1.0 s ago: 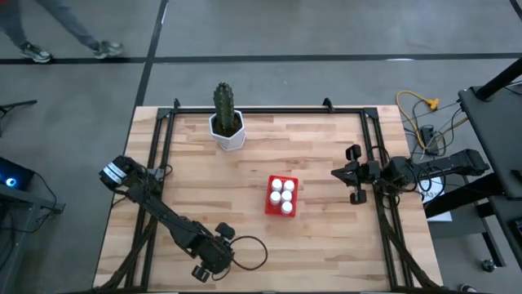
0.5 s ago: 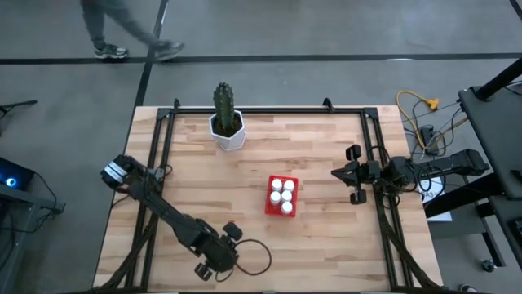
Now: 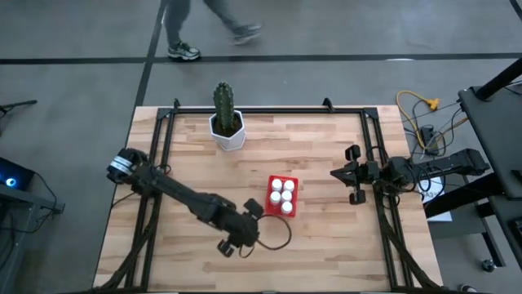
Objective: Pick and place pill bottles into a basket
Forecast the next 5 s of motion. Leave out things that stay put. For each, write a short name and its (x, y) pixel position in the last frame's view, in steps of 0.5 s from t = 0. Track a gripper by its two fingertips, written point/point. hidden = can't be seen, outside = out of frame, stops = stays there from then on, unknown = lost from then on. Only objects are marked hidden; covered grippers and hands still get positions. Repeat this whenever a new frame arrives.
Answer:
robot's left gripper: (255, 232)/(250, 240) (271, 210)/(266, 218) (274, 205)/(270, 213) (276, 204)/(272, 212) (276, 204)/(272, 212) (277, 203)/(271, 214) (276, 201)/(272, 210) (256, 189)/(254, 197) (217, 164)/(217, 173) (201, 163)/(201, 172) (185, 166)/(185, 175)

